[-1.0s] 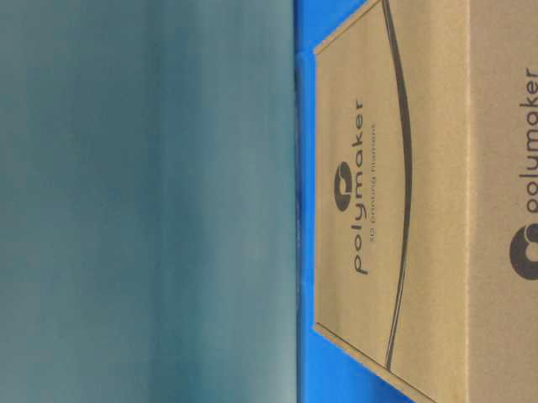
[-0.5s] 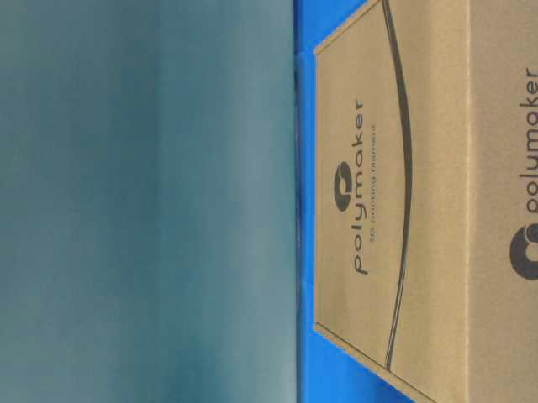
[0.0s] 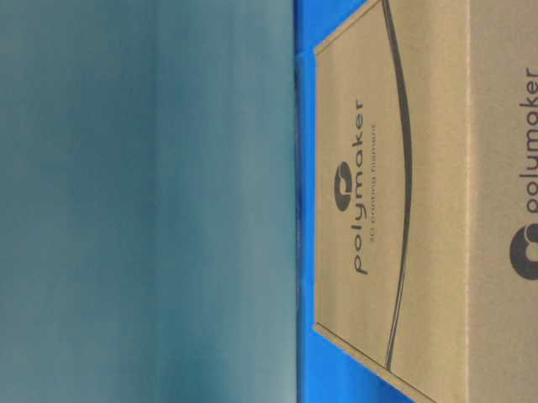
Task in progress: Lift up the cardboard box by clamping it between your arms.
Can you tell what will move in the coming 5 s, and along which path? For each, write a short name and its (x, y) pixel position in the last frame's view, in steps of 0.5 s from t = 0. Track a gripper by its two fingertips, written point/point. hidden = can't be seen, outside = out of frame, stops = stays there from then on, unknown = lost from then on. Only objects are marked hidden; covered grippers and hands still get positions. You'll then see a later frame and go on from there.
brown Polymaker cardboard box: (454, 195) (454, 195) (454, 195) (454, 193) (452, 190) (444, 190) (422, 190) (348, 190) (235, 185) (121, 182) (38, 183)
left gripper: outside outside outside (406, 366)/(474, 401) (395, 353)/(463, 401) (388, 352)/(455, 401) (364, 352)/(425, 401) (281, 355)/(324, 401) (172, 361)/(195, 401) (88, 366)/(97, 401) outside
right gripper: outside outside outside outside (394, 16)/(459, 0) (388, 18)/(453, 0) (365, 18)/(425, 0) (284, 12)/(328, 0) outside outside outside

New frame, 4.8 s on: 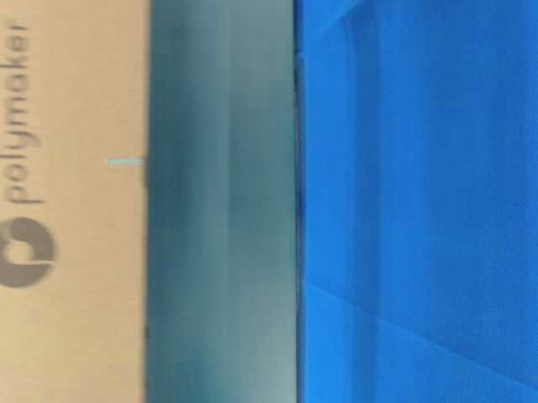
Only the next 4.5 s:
brown Polymaker cardboard box: (44, 183) (28, 183) (46, 183) (161, 181) (276, 180) (351, 178) (405, 183) (438, 184) (447, 184) (447, 184)
left gripper: outside outside outside outside (235, 349)/(267, 401) (288, 346)/(332, 401) (345, 348)/(401, 401) (384, 347)/(446, 401) (406, 368)/(471, 401) (403, 393)/(469, 401)
right gripper: outside outside outside outside outside (311, 4)/(360, 0) (348, 9)/(404, 0) (384, 15)/(446, 0) (395, 3)/(460, 0) outside

